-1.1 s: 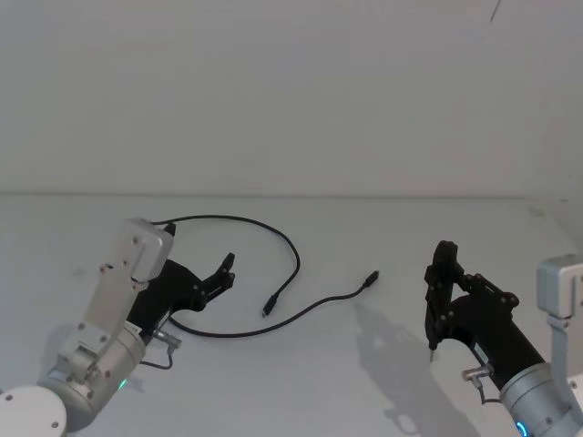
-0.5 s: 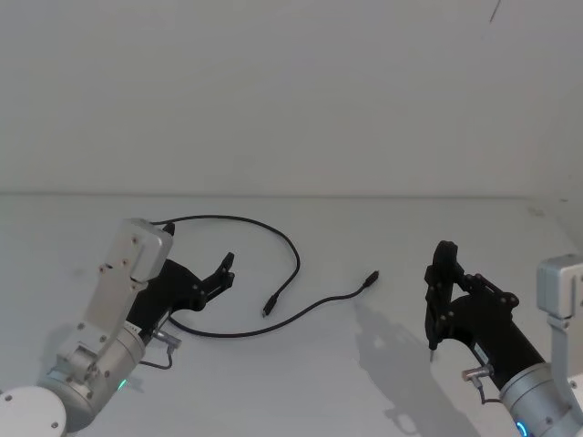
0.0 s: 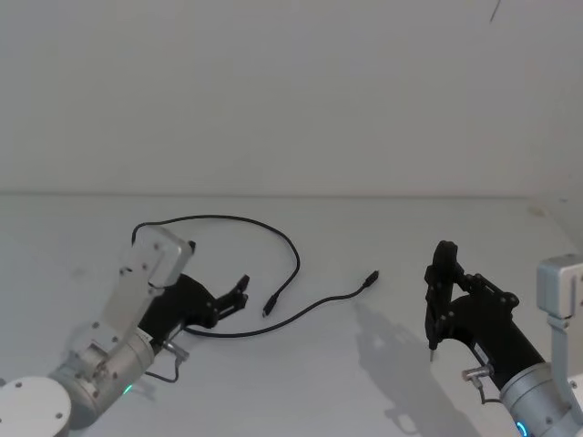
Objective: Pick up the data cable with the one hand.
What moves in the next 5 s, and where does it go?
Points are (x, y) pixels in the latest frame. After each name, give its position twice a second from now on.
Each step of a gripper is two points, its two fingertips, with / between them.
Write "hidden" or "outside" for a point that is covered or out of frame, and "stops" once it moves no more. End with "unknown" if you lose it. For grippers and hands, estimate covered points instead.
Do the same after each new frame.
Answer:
robot's left gripper: (196, 242)/(248, 277) (240, 268)/(280, 310) (279, 263)/(312, 306) (293, 267)/(325, 308) (309, 270)/(337, 305) (326, 277)/(341, 296) (332, 285)/(334, 288) (334, 282)/(336, 284) (338, 267)/(340, 269) (335, 274)/(337, 277) (334, 277)/(336, 280)
robot's right gripper: (432, 271)/(449, 266) (432, 271)/(449, 266) (432, 271)/(449, 266) (432, 271)/(449, 266) (432, 271)/(449, 266) (432, 271)/(449, 266) (432, 271)/(449, 266) (432, 271)/(449, 266) (432, 271)/(449, 266) (427, 253)/(445, 248) (408, 205)/(426, 201)

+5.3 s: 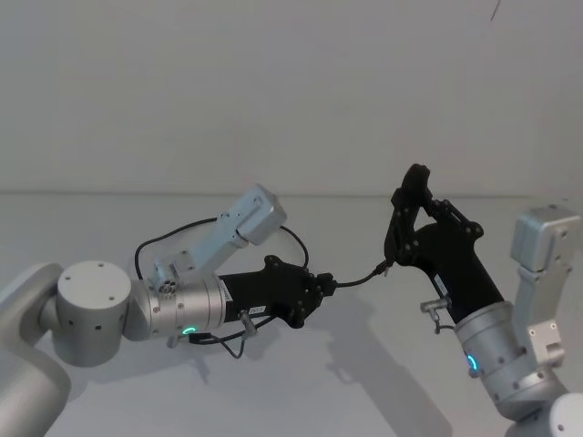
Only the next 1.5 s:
robot's right gripper: (399, 192)/(417, 188) (396, 189)/(413, 185) (400, 186)/(417, 182) (408, 184)/(425, 181)

